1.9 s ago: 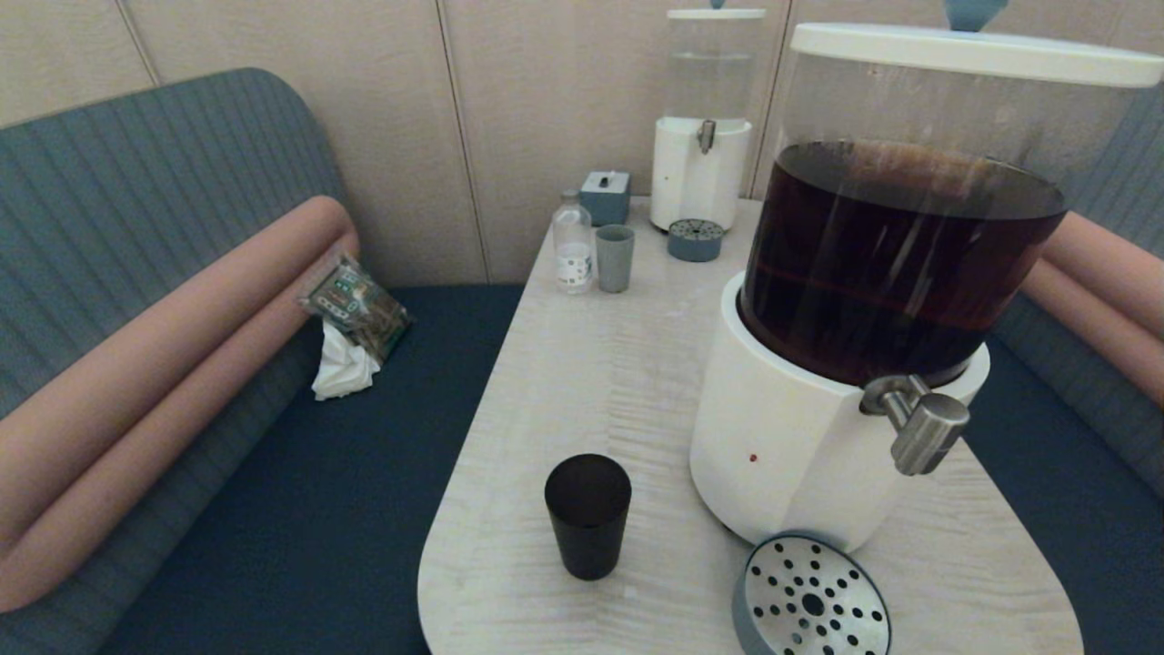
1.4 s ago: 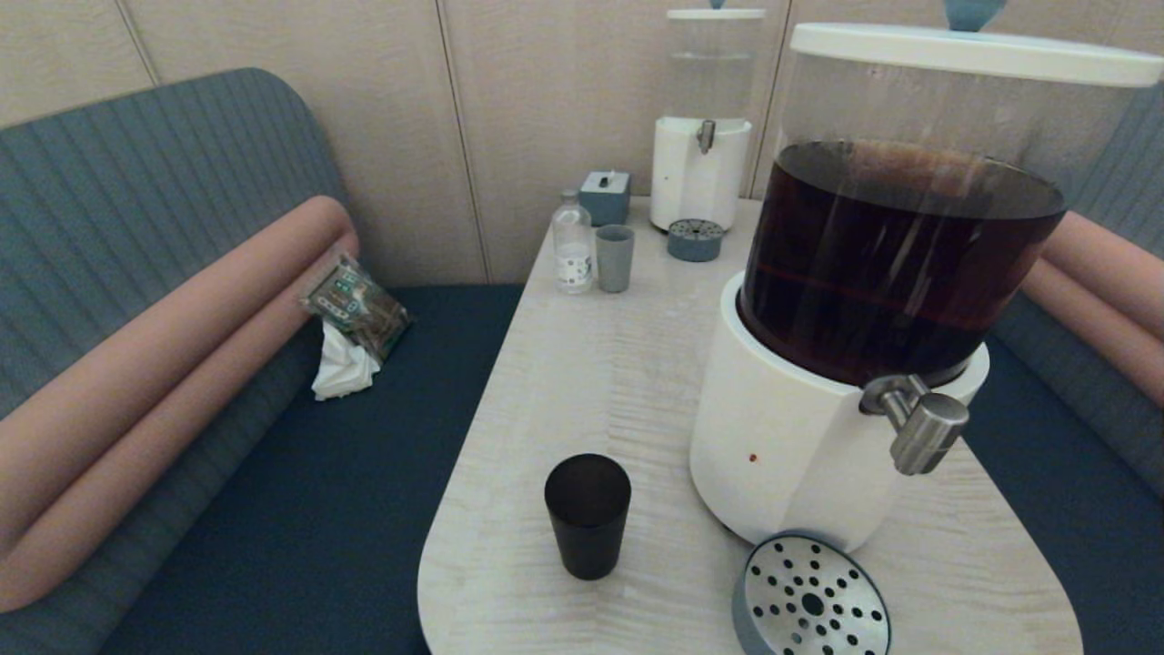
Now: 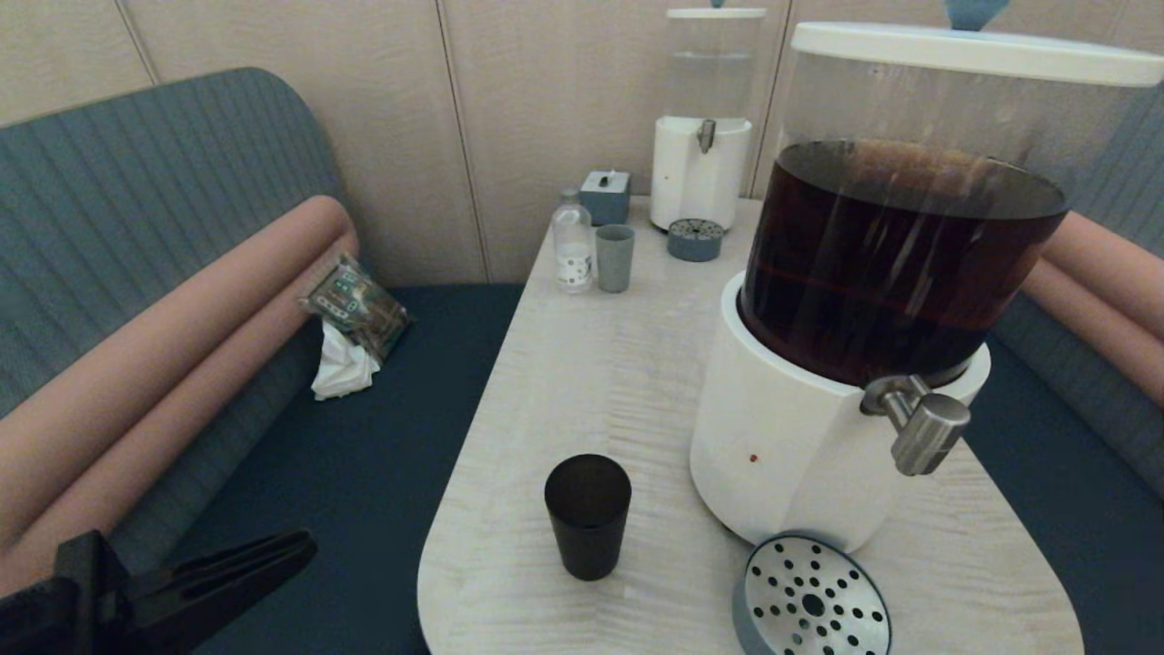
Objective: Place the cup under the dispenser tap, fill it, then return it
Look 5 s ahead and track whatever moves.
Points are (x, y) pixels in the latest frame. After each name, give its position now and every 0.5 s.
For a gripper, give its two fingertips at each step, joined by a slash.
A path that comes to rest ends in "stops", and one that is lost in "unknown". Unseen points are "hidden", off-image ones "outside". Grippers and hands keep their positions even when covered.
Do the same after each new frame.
robot's left gripper: (300, 529)/(303, 535) (346, 501)/(368, 574) (398, 513)/(423, 628) (405, 471)/(446, 572) (463, 460)/(497, 563) (492, 484)/(516, 589) (519, 477)/(542, 577) (548, 471)/(571, 566) (567, 462)/(591, 553) (590, 456)/(616, 544) (597, 470)/(616, 529)

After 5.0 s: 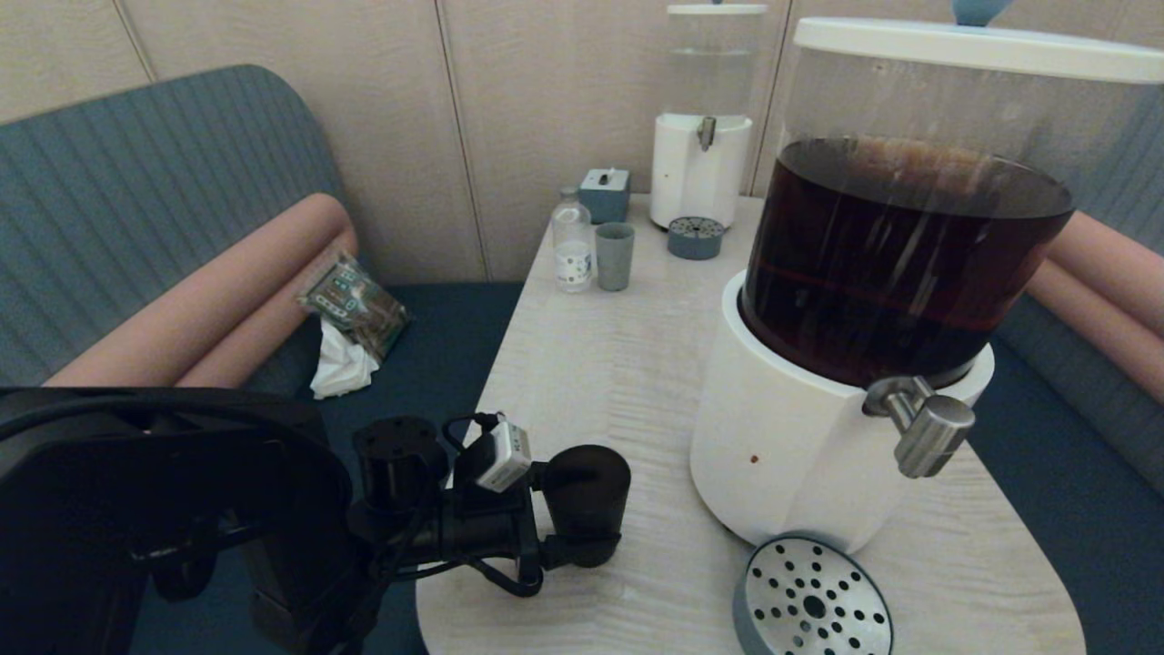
black cup: (587, 504) (595, 513) (680, 531) (792, 520) (828, 545) (848, 560) (848, 563) (848, 566) (856, 564) stops
robot's left gripper: (597, 470)/(616, 529) (602, 478)/(617, 532) (697, 491)/(719, 567) (795, 473)/(831, 548) (821, 498)/(855, 568) (840, 517)/(876, 586) (834, 524)/(870, 591) (841, 520)/(877, 587) (829, 516)/(880, 610) (821, 506)/(884, 618) (792, 536)/outside

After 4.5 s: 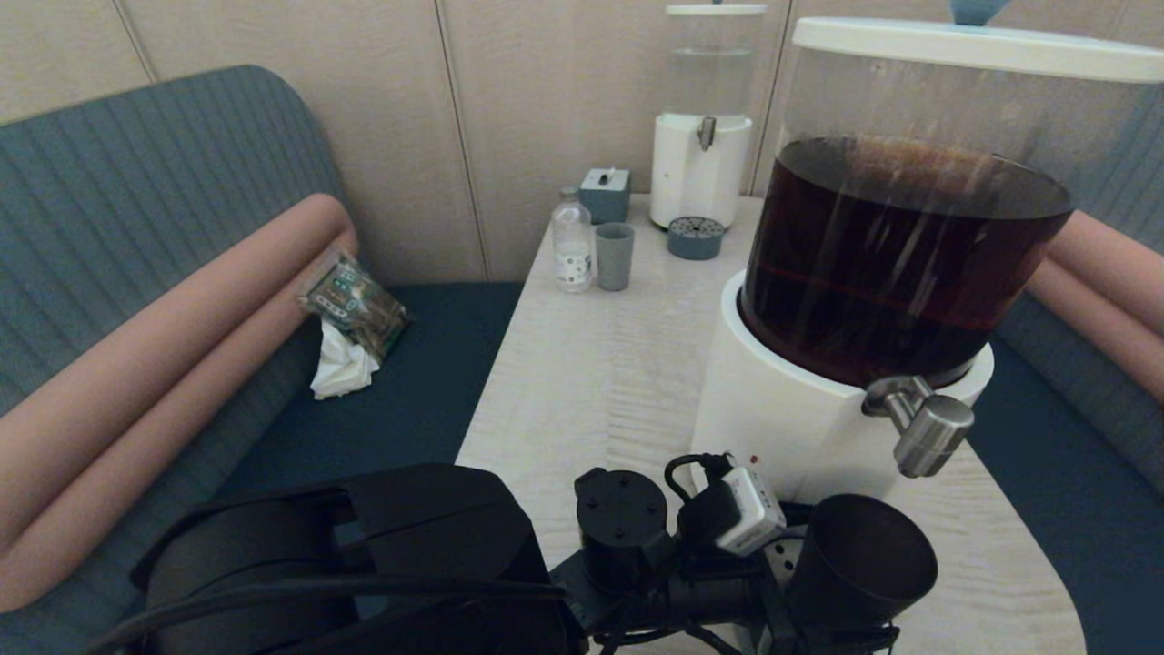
robot's left gripper: (822, 506)/(885, 616) (795, 533)/outside (752, 568)/outside (781, 614)/(782, 617) (793, 602)/(795, 605) (802, 595)/(804, 598) (806, 592)/(807, 594) (808, 588)/(810, 591) (804, 595)/(806, 597) (739, 625)/(740, 628) (468, 383)/(469, 384)

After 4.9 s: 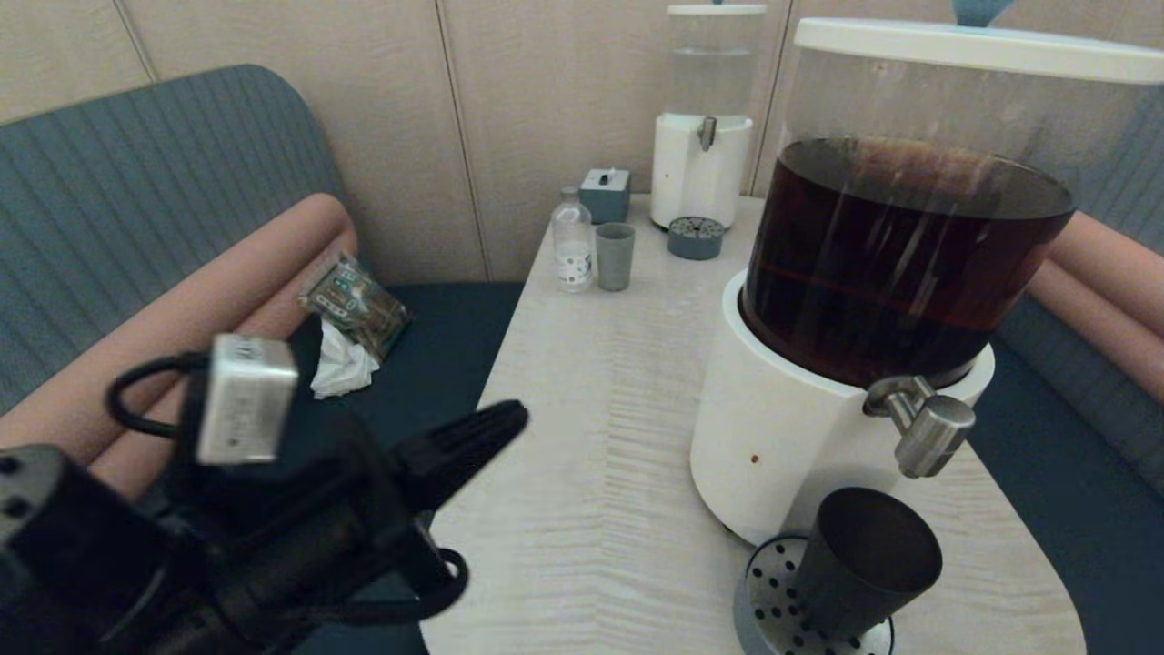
robot's left gripper: (514, 405)/(515, 406) (224, 330)/(226, 331) outside outside outside outside outside stops
robot's right gripper: outside outside outside outside outside outside outside outside outside outside (1131, 354)/(1132, 354)

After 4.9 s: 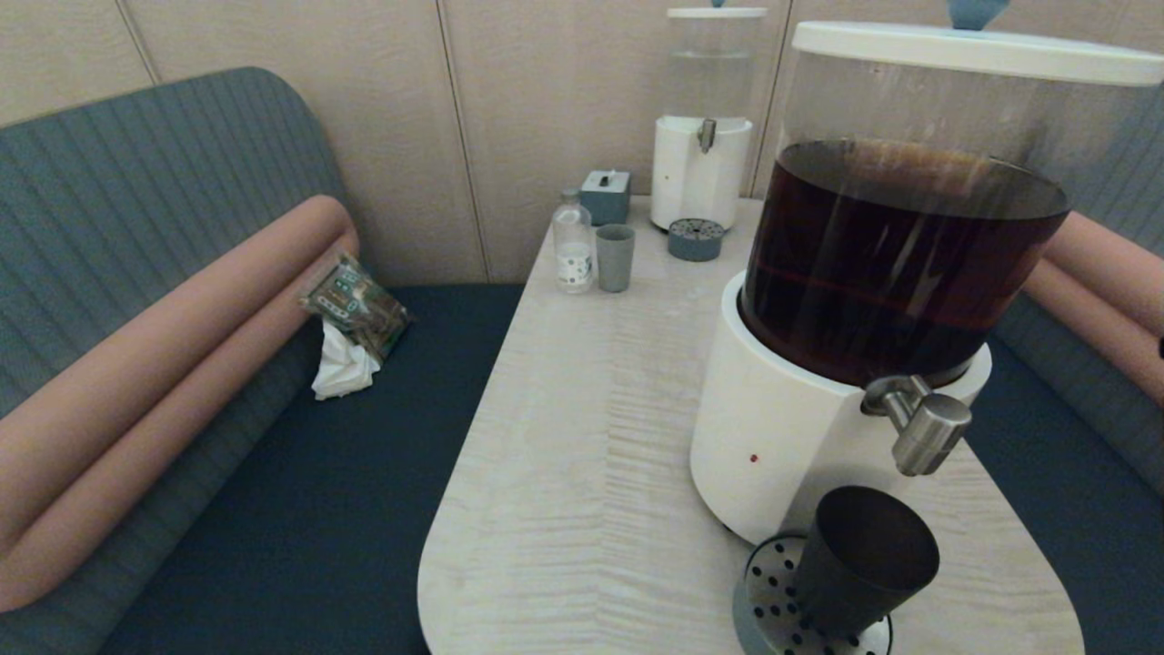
robot's right gripper: outside (1044, 350)/(1045, 350) (1021, 370)/(1022, 368) (1014, 384)/(1015, 383) (970, 386)/(970, 384) (951, 375)/(952, 374) (946, 383)/(947, 381) (936, 390)/(937, 388) (927, 391)/(928, 389) (919, 391)/(920, 389) (915, 396)/(916, 394)

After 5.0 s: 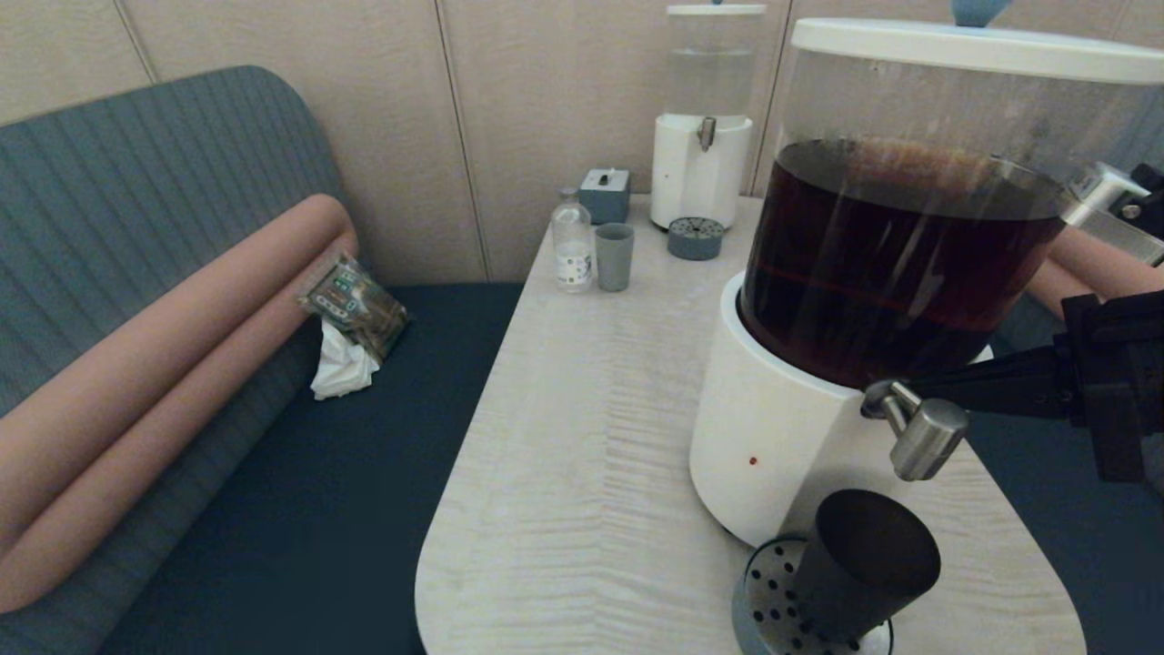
robot's right gripper: (915, 396)/(916, 394) (902, 396)/(902, 394) (875, 396)/(875, 394) (879, 391)/(879, 389) (911, 390)/(912, 389) (953, 386)/(953, 384) (1024, 396)/(1025, 394) (1111, 430)/(1113, 428) outside outside outside

